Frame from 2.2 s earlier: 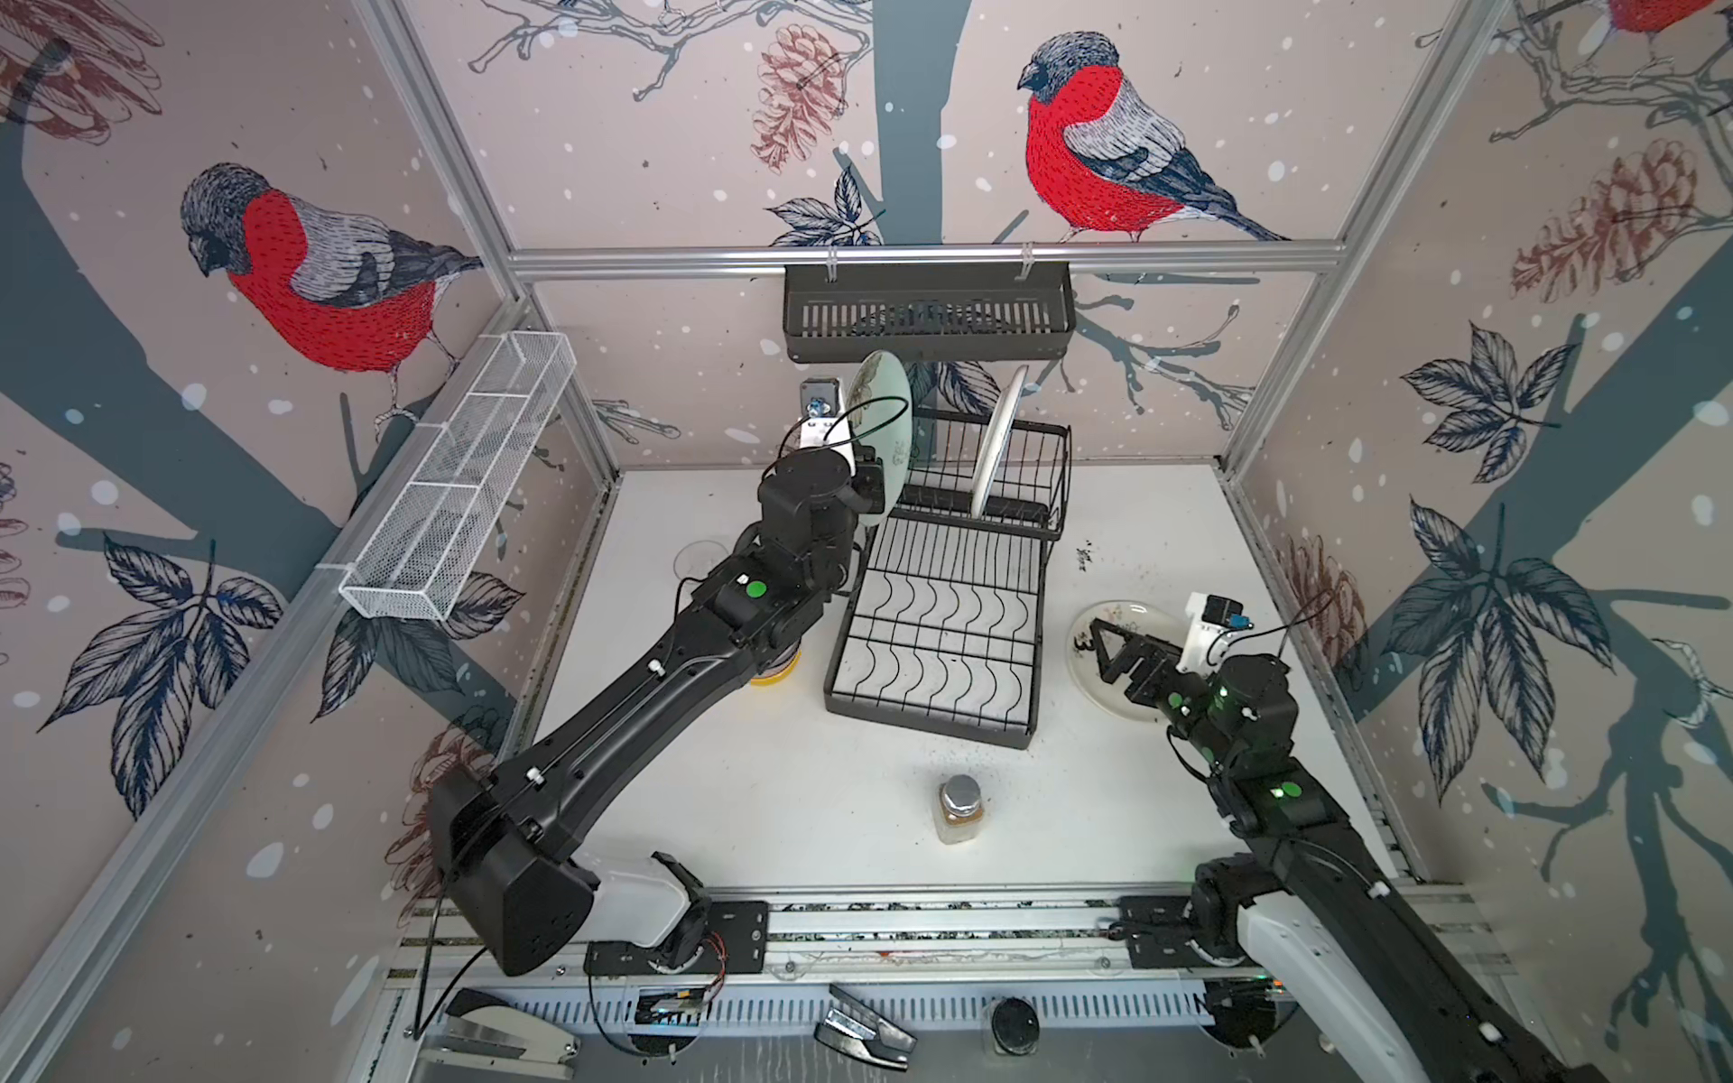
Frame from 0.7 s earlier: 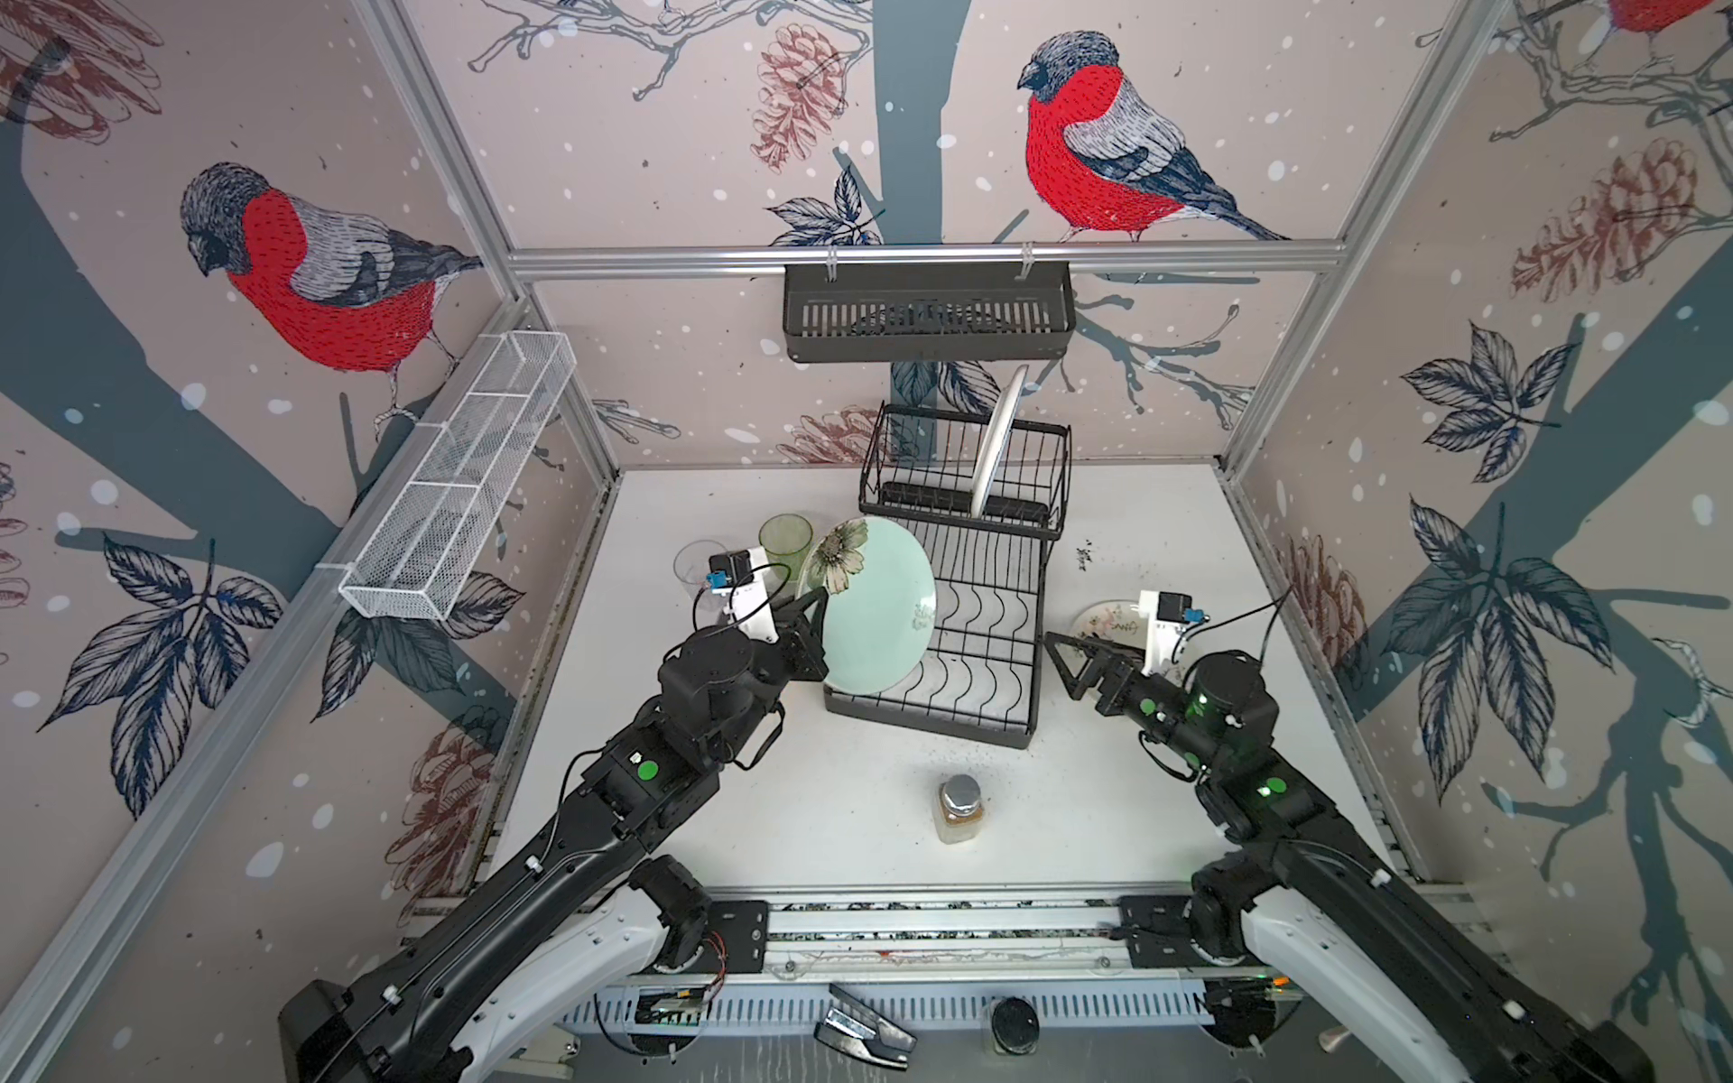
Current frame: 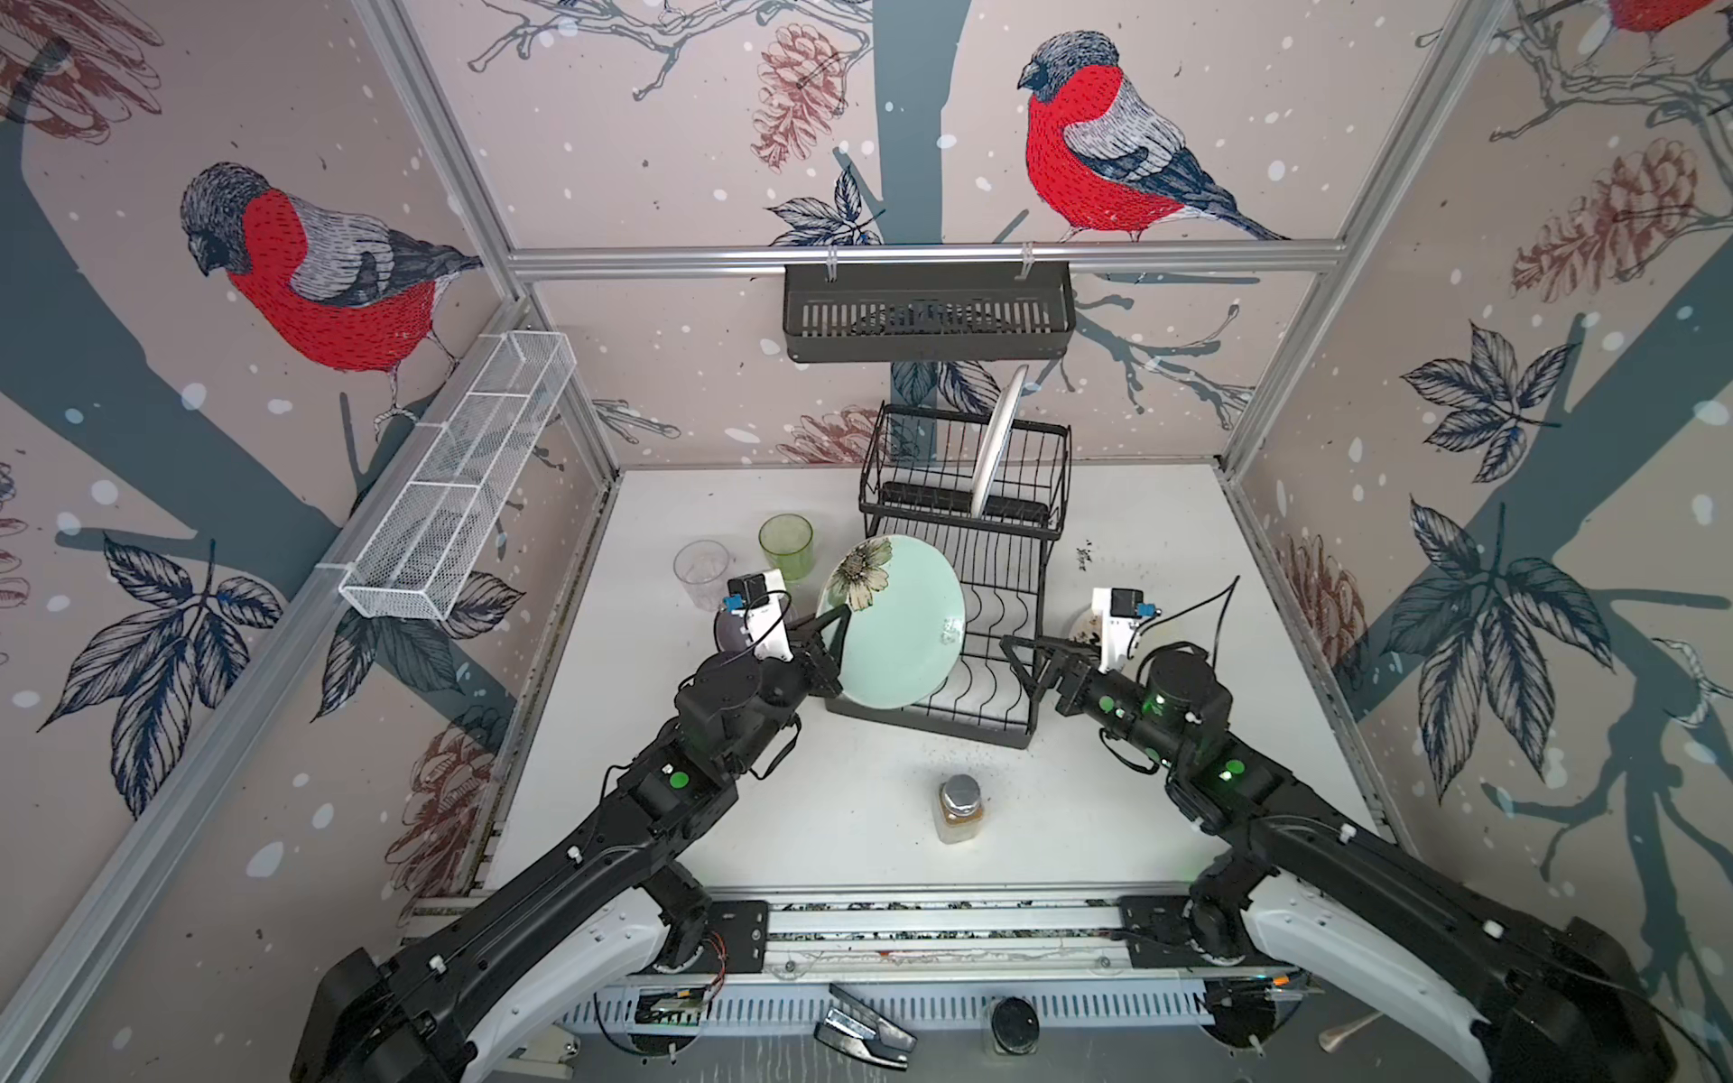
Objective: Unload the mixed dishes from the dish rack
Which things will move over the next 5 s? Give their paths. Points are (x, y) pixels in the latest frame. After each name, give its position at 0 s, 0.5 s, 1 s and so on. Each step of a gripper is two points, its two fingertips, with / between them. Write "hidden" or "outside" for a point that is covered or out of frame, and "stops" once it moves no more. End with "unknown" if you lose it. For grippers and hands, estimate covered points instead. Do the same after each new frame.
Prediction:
mint green flower plate: (891, 623) (890, 620) (904, 617) (904, 613) (904, 612) (901, 609) (901, 619) (906, 625) (929, 619) (979, 608) (1026, 603)
robot's right gripper: (1003, 640)/(1036, 640) (957, 627)/(989, 625) (947, 624)/(971, 621) (941, 621)/(957, 619) (932, 617)/(941, 615) (931, 604)/(933, 604) (931, 614)/(934, 614) (933, 615)/(937, 615) (956, 613)/(959, 613) (998, 605)/(1002, 606) (1054, 607)/(1058, 609)

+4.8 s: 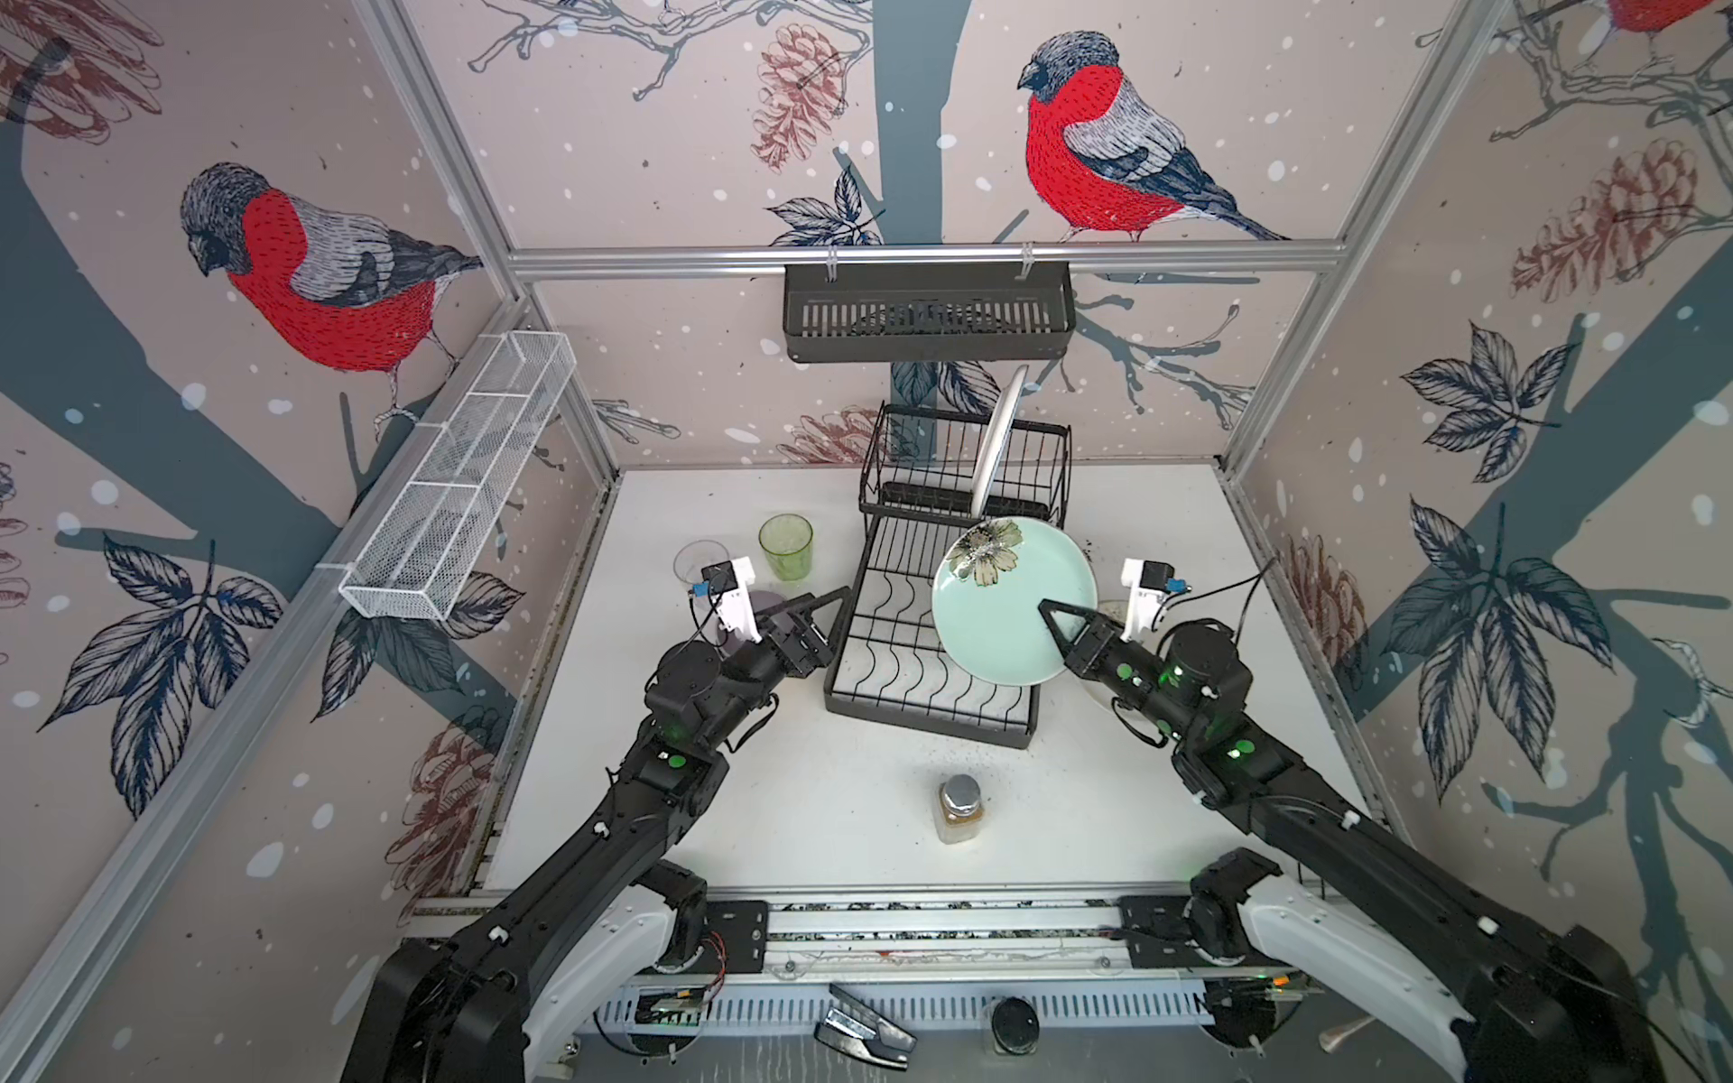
mint green flower plate: (1015, 601) (1047, 606) (1068, 608) (1089, 611) (1108, 620) (1127, 630) (1146, 640) (1147, 658) stops
robot's right gripper: (1040, 604)/(1044, 605) (1075, 612)/(1078, 614) (1090, 613)/(1092, 615) (1115, 620)/(1117, 623) (1134, 625)/(1136, 629) (1155, 632)/(1157, 636) (1171, 652)/(1173, 657) (1173, 669)/(1175, 675) (1172, 675)/(1174, 682) (1162, 644)/(1183, 693) (1164, 645)/(1194, 695)

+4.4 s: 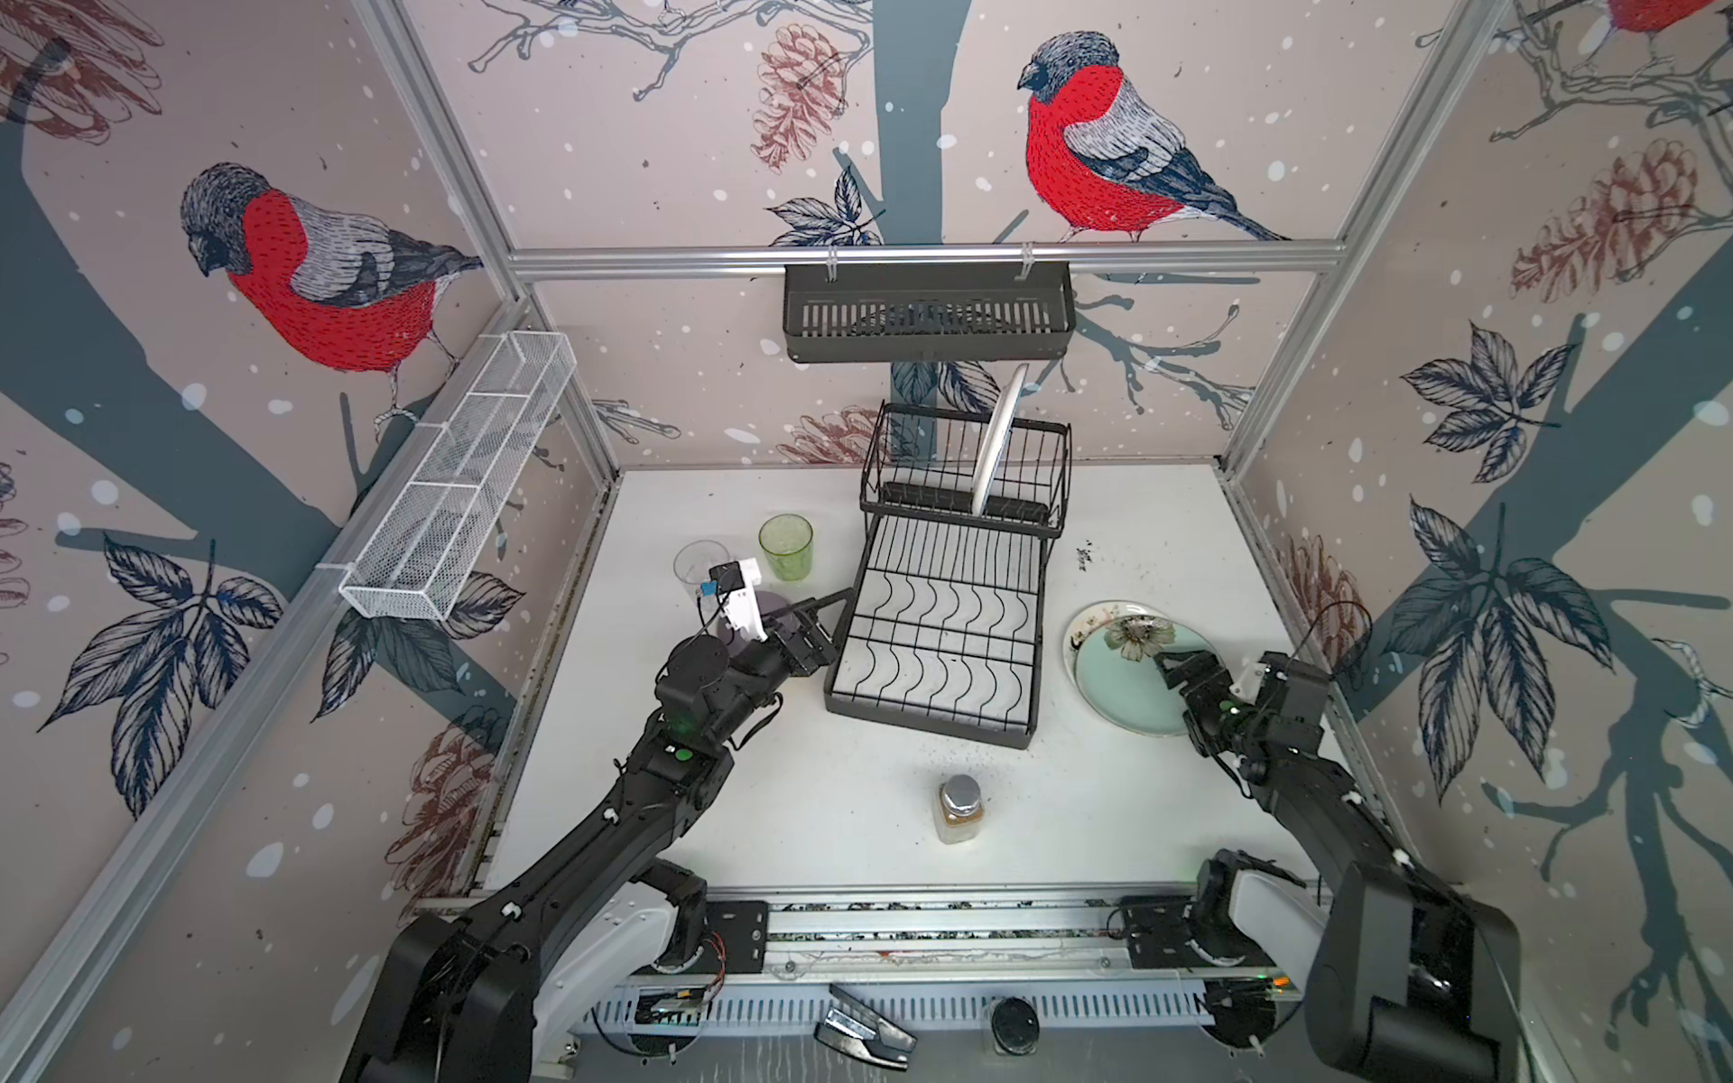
robot's left gripper: (817, 601)/(853, 593) (821, 601)/(855, 593) (821, 602)/(855, 593) (821, 595)/(858, 587) (832, 573)/(871, 569) (861, 491)/(905, 490) (961, 439)/(1002, 445) (988, 440)/(1026, 445) (984, 441)/(1019, 447) (979, 435)/(1004, 439) (971, 430)/(987, 434)
robot's right gripper: (1162, 653)/(1179, 696) (1163, 645)/(1192, 694) (1173, 655)/(1212, 707) (1151, 644)/(1189, 691) (1159, 628)/(1197, 673) (1128, 605)/(1162, 634) (1120, 610)/(1157, 633) (1119, 616)/(1158, 639) (1129, 615)/(1171, 640) stops

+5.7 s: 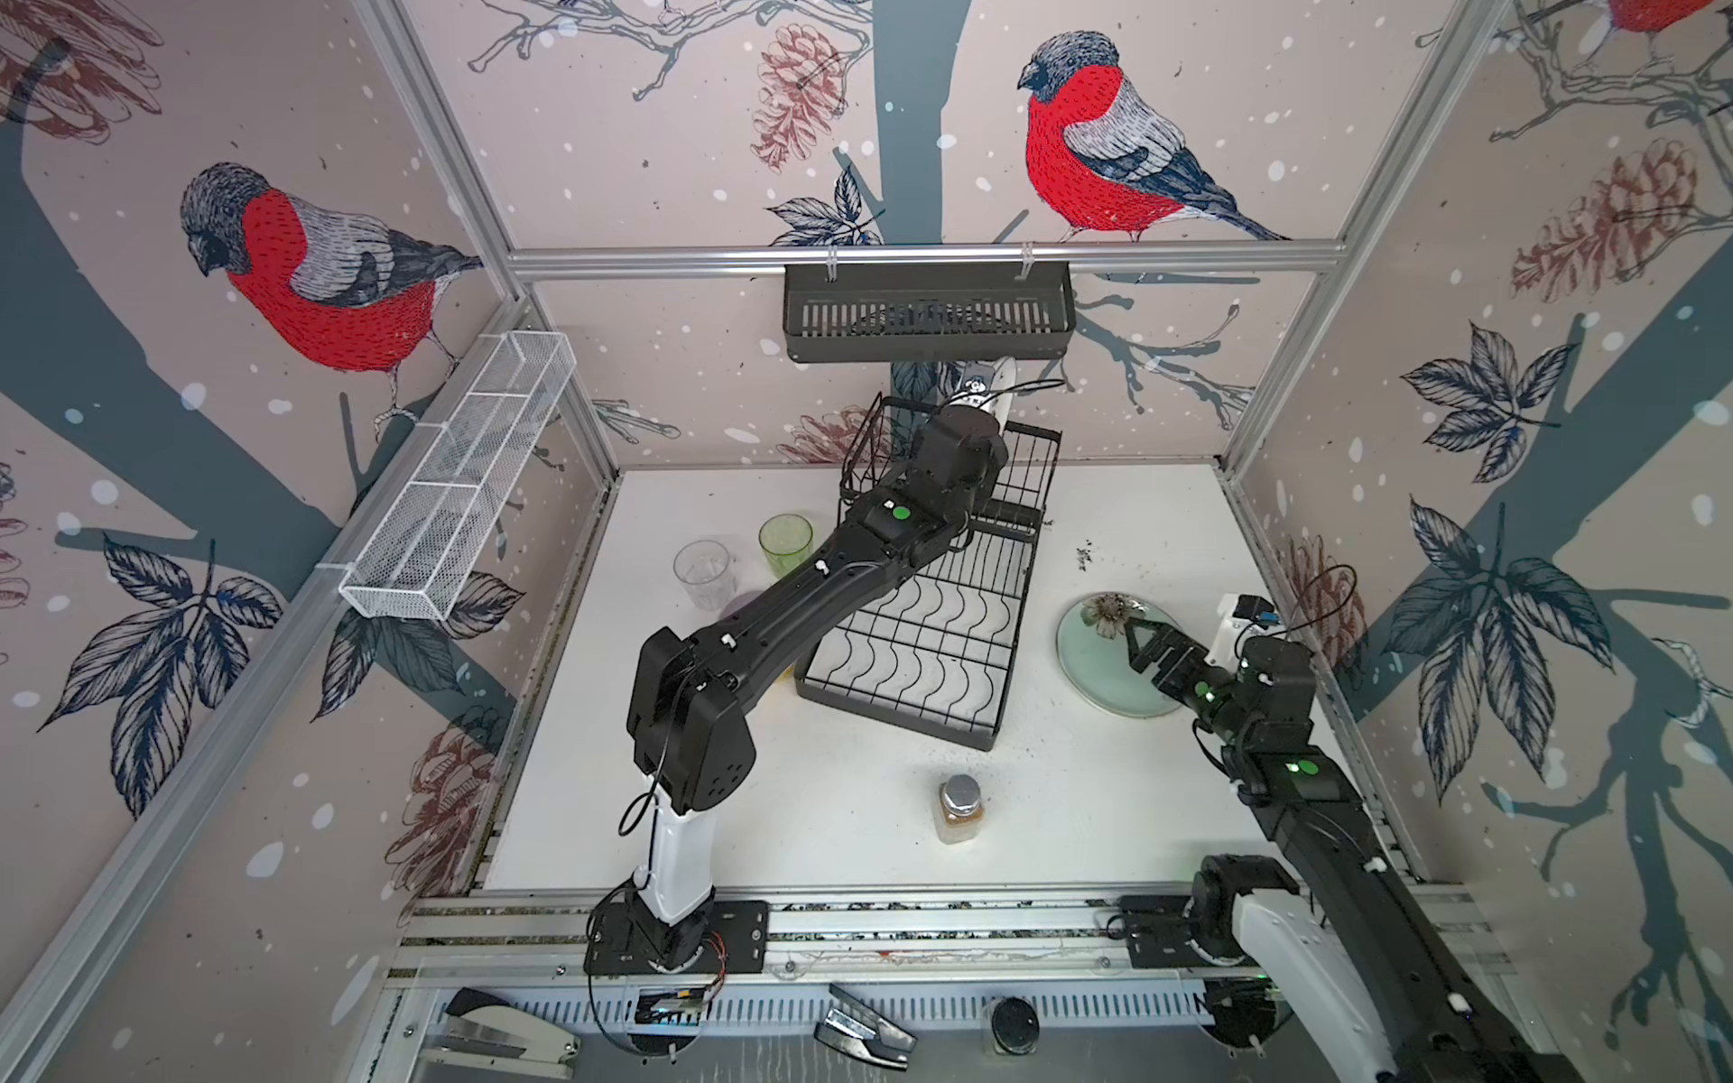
white watermelon-pattern plate: (991, 425) (991, 417) (983, 410) (953, 421) (906, 466) (897, 511) (950, 542) (970, 551) stops
robot's left gripper: (960, 424)/(970, 426) (960, 416)/(970, 419) (950, 407)/(961, 409) (919, 419)/(931, 421) (856, 471)/(867, 472) (849, 526)/(857, 525) (902, 543)/(908, 542) (923, 550)/(928, 550) stops
robot's right gripper: (1129, 621)/(1173, 648) (1130, 617)/(1175, 643) (1140, 604)/(1190, 629) (1135, 604)/(1184, 625) (1114, 599)/(1156, 616) (1064, 600)/(1098, 609) (1035, 602)/(1065, 606) (1016, 592)/(1040, 596) (1010, 581)/(1025, 583) (1007, 580)/(1016, 581) (1012, 567)/(1014, 568)

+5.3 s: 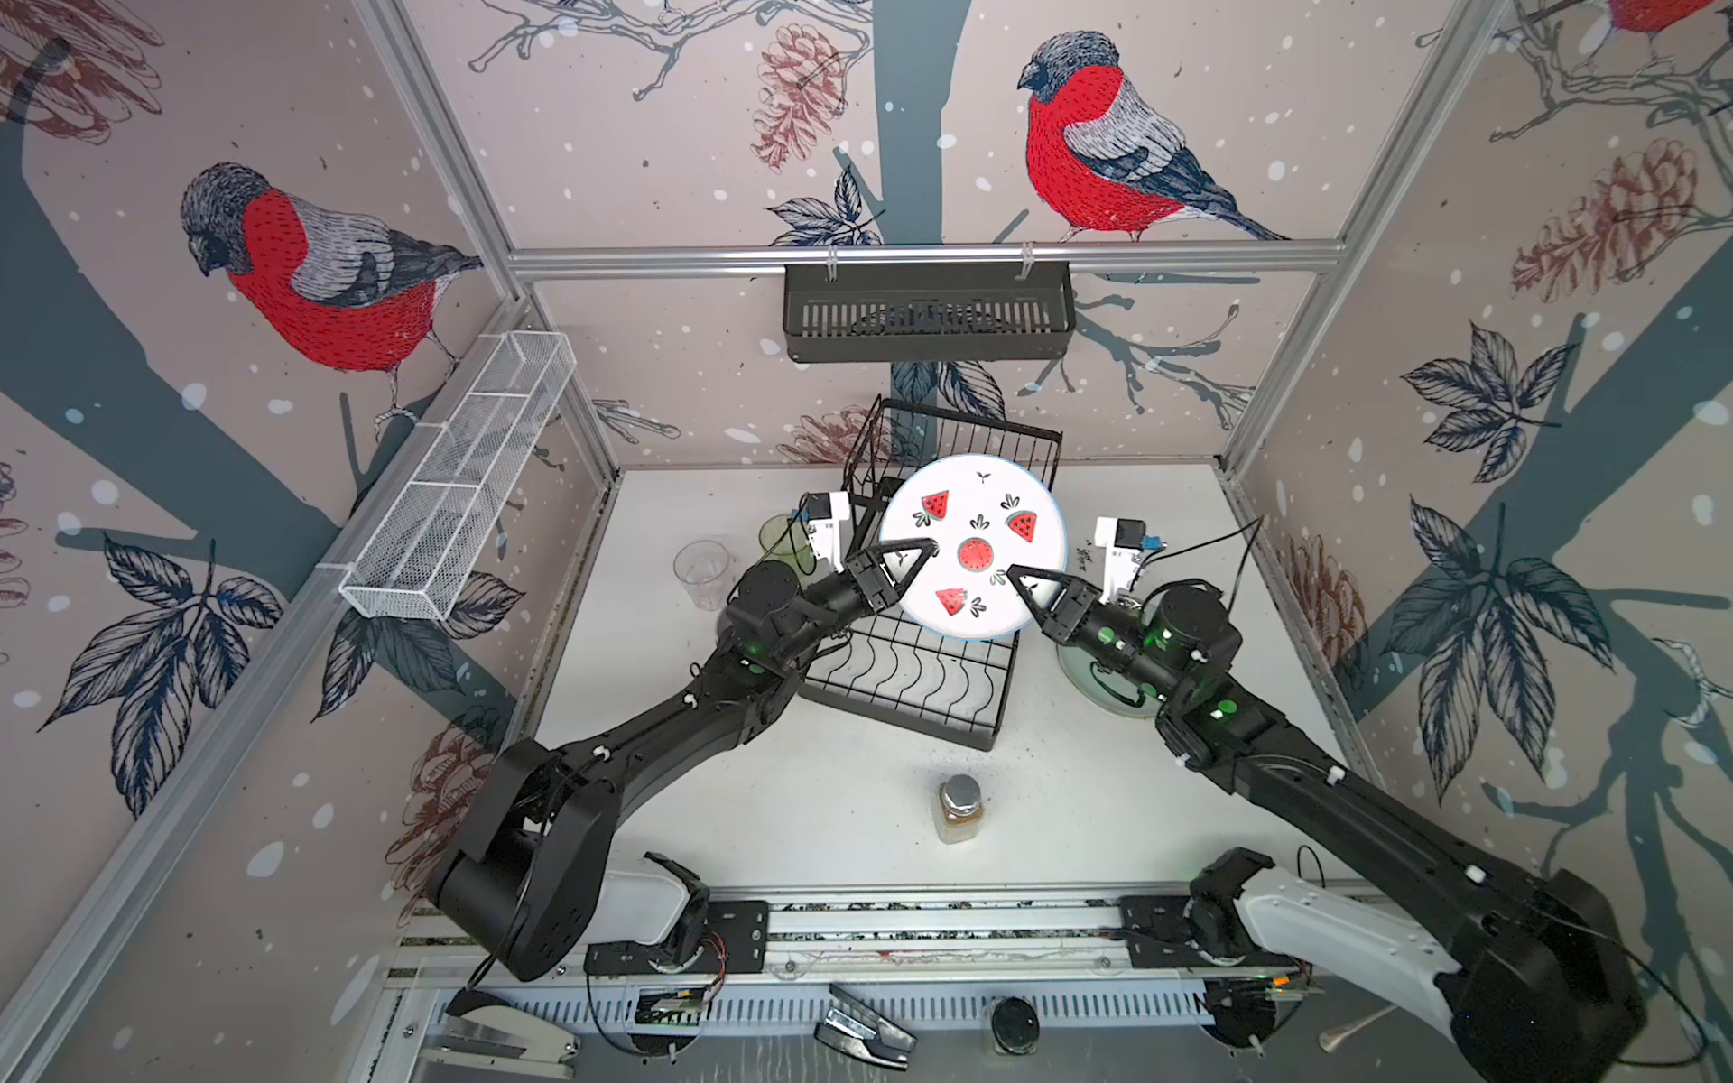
white watermelon-pattern plate: (972, 547) (989, 543) (1005, 539) (1039, 533) (1097, 526) (1155, 519) (1198, 533) (1210, 561) (1179, 592) (1151, 628) (1145, 638)
robot's left gripper: (923, 548)/(931, 544) (906, 544)/(932, 537) (897, 539)/(925, 534) (873, 537)/(908, 533) (850, 560)/(893, 556) (815, 566)/(866, 565) (807, 573)/(861, 572) (805, 579)/(860, 576) (796, 582)/(853, 577) stops
robot's right gripper: (1012, 570)/(1014, 571) (1015, 572)/(1017, 573) (1029, 568)/(1031, 569) (1071, 553)/(1073, 554) (1125, 547)/(1127, 549) (1181, 552)/(1184, 554) (1230, 566)/(1232, 569) (1236, 593)/(1237, 597) (1217, 616)/(1219, 621) (1175, 652)/(1176, 657) (1172, 653)/(1175, 659)

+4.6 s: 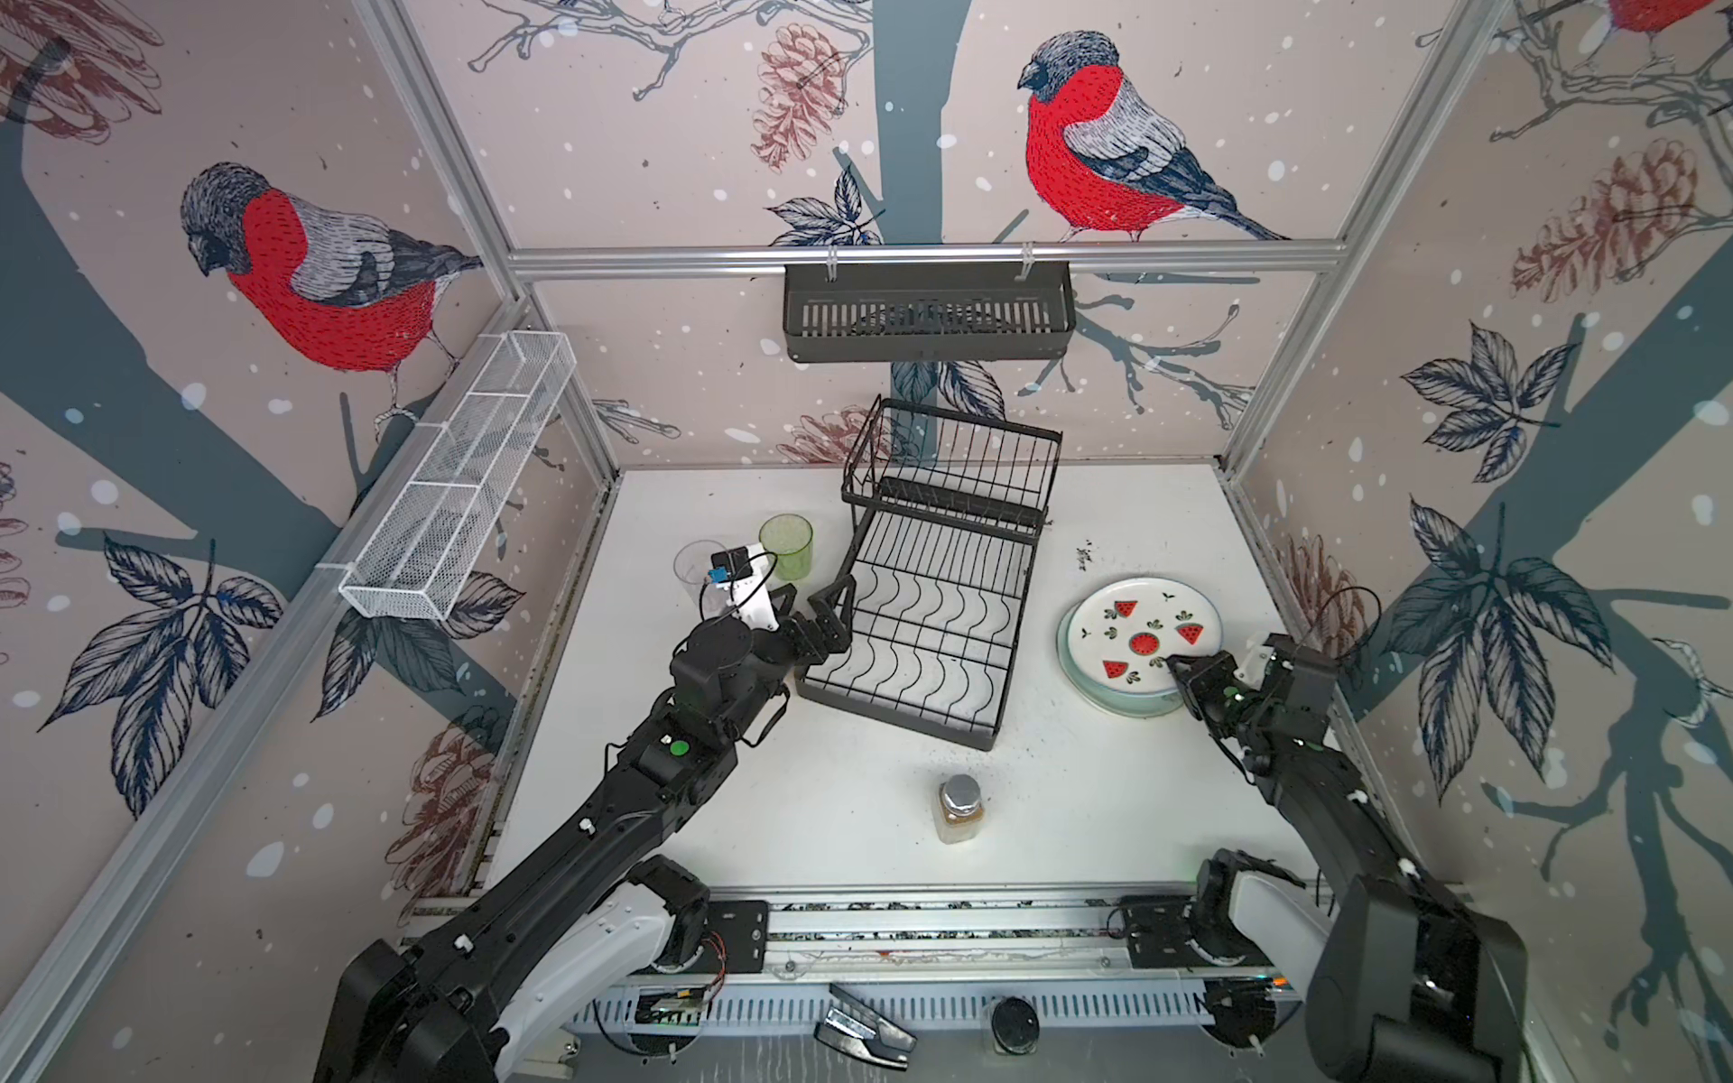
robot's left gripper: (794, 586)/(851, 579) (792, 586)/(849, 578) (787, 587)/(844, 579) (782, 588)/(839, 578) (782, 589)/(839, 578) (735, 585)/(800, 568) (638, 618)/(707, 587) (624, 648)/(692, 620) (633, 620)/(700, 595) (646, 621)/(714, 603) (646, 621)/(714, 602)
robot's right gripper: (1173, 655)/(1175, 660) (1170, 653)/(1175, 664) (1161, 639)/(1180, 676) (1158, 631)/(1189, 677) (1162, 643)/(1208, 690) (1170, 611)/(1227, 652) (1120, 572)/(1184, 590) (1132, 575)/(1202, 589) (1179, 595)/(1248, 620) (1172, 596)/(1241, 616) (1158, 596)/(1226, 613)

